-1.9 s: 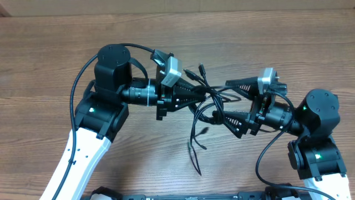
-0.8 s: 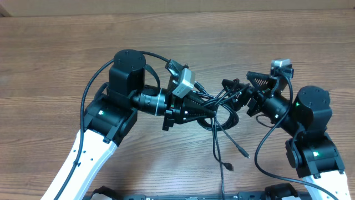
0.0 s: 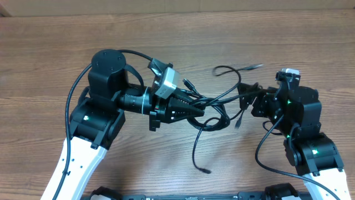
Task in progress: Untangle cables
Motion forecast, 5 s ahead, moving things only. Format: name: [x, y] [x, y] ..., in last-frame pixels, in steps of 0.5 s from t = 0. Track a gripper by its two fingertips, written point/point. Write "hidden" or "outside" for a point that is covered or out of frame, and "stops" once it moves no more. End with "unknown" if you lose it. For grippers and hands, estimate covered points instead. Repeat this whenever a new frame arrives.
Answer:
black cable with silver plug: [221, 99] [209, 100] [197, 92] [178, 90] [187, 97] [199, 101] [201, 100] [201, 100] [197, 92] stops
black USB cable 1: [211, 114] [196, 105] [187, 99] [174, 87] [185, 95] [196, 101] [198, 100] [199, 100] [199, 85] stops
black USB cable 2: [213, 107] [197, 99] [187, 92] [175, 85] [186, 93] [198, 99] [201, 98] [201, 98] [200, 84] stops
robot's left gripper: [204, 113]/[204, 113] [188, 102]/[188, 102] [177, 95]/[177, 95] [168, 84]/[169, 84] [181, 91]/[182, 91] [196, 94]/[196, 94] [197, 92]/[197, 92] [196, 95]/[196, 95] [194, 79]/[194, 79] [194, 79]/[194, 79] [198, 83]/[198, 83]
robot's right gripper: [241, 85]/[267, 89] [251, 92]/[279, 99] [248, 98]/[276, 104] [219, 113]/[238, 107] [212, 117]/[220, 98] [213, 113]/[218, 99] [213, 106]/[215, 102] [214, 103]/[214, 103] [215, 100]/[215, 100] [215, 93]/[219, 88] [216, 90]/[218, 87]

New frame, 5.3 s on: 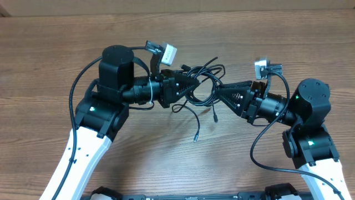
black cable with silver plug: [200, 92] [197, 91] [194, 90] [193, 84] [195, 89] [196, 95] [201, 99] [209, 103] [215, 101] [220, 88] [220, 88]
black USB cable 1: [202, 86] [199, 84] [196, 83] [197, 74] [197, 81] [198, 88] [204, 94] [213, 101] [222, 100] [226, 85] [226, 85]
black USB cable 2: [203, 85] [200, 82] [197, 80] [200, 71] [201, 78] [202, 86] [206, 93] [214, 100] [223, 98] [226, 83] [226, 84]
robot's left gripper: [198, 83]/[199, 83] [200, 84]/[201, 84] [191, 77]/[191, 77] [184, 61]/[184, 61] [191, 71]/[191, 71] [191, 87]/[191, 87] [204, 93]/[204, 93] [213, 98]/[213, 98] [191, 85]/[205, 97] [185, 88]/[198, 95] [189, 87]/[203, 91]
robot's right gripper: [216, 91]/[218, 88] [218, 89]/[218, 89] [214, 101]/[214, 101] [213, 108]/[215, 106] [211, 108]/[222, 101] [211, 116]/[216, 101] [211, 117]/[215, 100] [214, 105]/[214, 105] [216, 97]/[216, 97] [221, 77]/[221, 77] [220, 79]/[220, 79]

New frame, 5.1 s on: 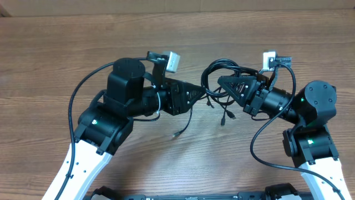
black cable with silver plug: [220, 88] [229, 73] [236, 66] [237, 65] [237, 66] [235, 68] [231, 67] [223, 76] [210, 90] [205, 100] [210, 104]
black USB cable 1: [226, 86] [235, 69] [241, 62] [242, 61] [242, 62] [239, 64] [233, 63] [223, 73] [208, 89] [201, 102] [204, 110]
black USB cable 2: [226, 84] [234, 67] [240, 61] [241, 59] [240, 61] [238, 63] [232, 62] [222, 71] [208, 87] [204, 98] [209, 103]
robot's left gripper: [195, 88]/[205, 90] [199, 93]/[215, 90] [217, 85]/[231, 71] [232, 79]/[239, 62] [229, 71]/[232, 61] [230, 66]/[230, 65] [229, 59]/[229, 59] [217, 74]/[217, 74] [202, 72]/[202, 72] [198, 96]/[198, 96] [208, 109]/[208, 109]
robot's right gripper: [220, 79]/[220, 79] [231, 61]/[231, 61] [237, 54]/[237, 54] [238, 52]/[238, 52] [237, 53]/[237, 53] [235, 56]/[235, 56] [230, 59]/[235, 59] [216, 83]/[227, 81] [214, 105]/[228, 97] [219, 120]/[235, 101] [224, 107]/[237, 93]

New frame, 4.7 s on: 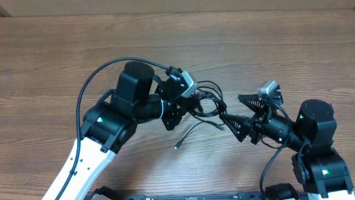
black cable with silver plug: [206, 103] [212, 105] [215, 104] [220, 102] [222, 100] [220, 100] [221, 100] [220, 100] [219, 99] stops
black USB cable 1: [200, 108] [207, 111] [209, 112] [212, 110] stops
black USB cable 2: [205, 102] [211, 104] [213, 104] [216, 103] [216, 101] [215, 101] [216, 100] [216, 100] [215, 100] stops
robot's left gripper: [199, 103]/[199, 104] [209, 105]/[209, 105] [207, 102]/[207, 103] [210, 99]/[210, 99] [211, 99]/[211, 99] [208, 96]/[209, 96] [211, 100]/[211, 100] [217, 101]/[217, 101] [211, 96]/[211, 96] [214, 99]/[214, 99] [218, 102]/[218, 102]
robot's right gripper: [221, 113]/[237, 97] [227, 105]/[234, 96] [230, 101]/[231, 101] [248, 98]/[248, 98] [246, 98]/[255, 99] [233, 105]/[247, 100] [238, 97]/[244, 94] [235, 98]/[249, 92] [234, 102]/[252, 96] [237, 96]/[260, 89] [237, 91]/[259, 87]

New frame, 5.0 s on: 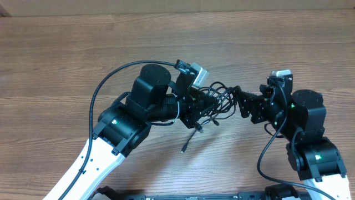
black cable with silver plug: [219, 102] [222, 102] [227, 103] [233, 104] [232, 101] [235, 94] [217, 90] [200, 93] [187, 123] [177, 147] [177, 147]
black USB cable 1: [211, 109] [212, 111] [215, 113] [221, 117] [215, 112] [210, 108] [200, 97] [189, 91] [174, 109] [162, 123] [162, 123]
black USB cable 2: [215, 103] [218, 103] [221, 105] [226, 107] [220, 104] [215, 102] [203, 91] [191, 87] [177, 106] [165, 122] [165, 122]
robot's left gripper: [218, 102]/[218, 102] [230, 102]/[230, 102] [237, 108]/[238, 108] [232, 119]/[232, 119] [195, 93]/[195, 93] [191, 91]/[191, 91] [181, 82]/[181, 82] [183, 72]/[183, 72] [171, 78]/[174, 84] [157, 76]/[158, 77] [143, 88]/[165, 92]
robot's right gripper: [237, 91]/[259, 87] [233, 85]/[257, 78] [226, 78]/[249, 70] [241, 77]/[269, 77] [248, 82]/[276, 85] [268, 87]/[294, 96] [270, 89]/[295, 101] [250, 91]/[270, 97] [245, 94]/[263, 98] [245, 96]/[262, 99] [236, 115]/[251, 115]

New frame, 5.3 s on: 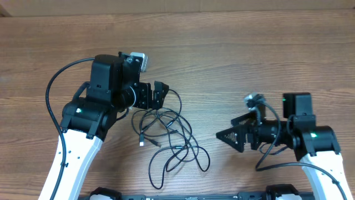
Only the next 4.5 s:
black cable with silver plug: [177, 147] [177, 147] [177, 147] [177, 147] [176, 147] [183, 135] [194, 101] [212, 70] [241, 48] [288, 48]
black USB cable 1: [162, 123] [162, 123] [162, 123] [162, 123] [162, 123] [162, 123] [163, 122] [165, 118] [168, 113] [171, 110]
black USB cable 2: [165, 122] [165, 122] [165, 122] [165, 122] [165, 122] [165, 122] [165, 120] [167, 117] [174, 113] [179, 110]
robot's left gripper: [140, 83]/[168, 88] [124, 83]/[154, 91] [108, 88]/[137, 94] stops
robot's right gripper: [218, 135]/[230, 123] [206, 145]/[216, 135] [192, 162]/[199, 145] [189, 166]/[196, 150] [191, 160]/[191, 160] [199, 123]/[199, 123] [215, 63]/[215, 63] [247, 1]/[247, 1] outside outside

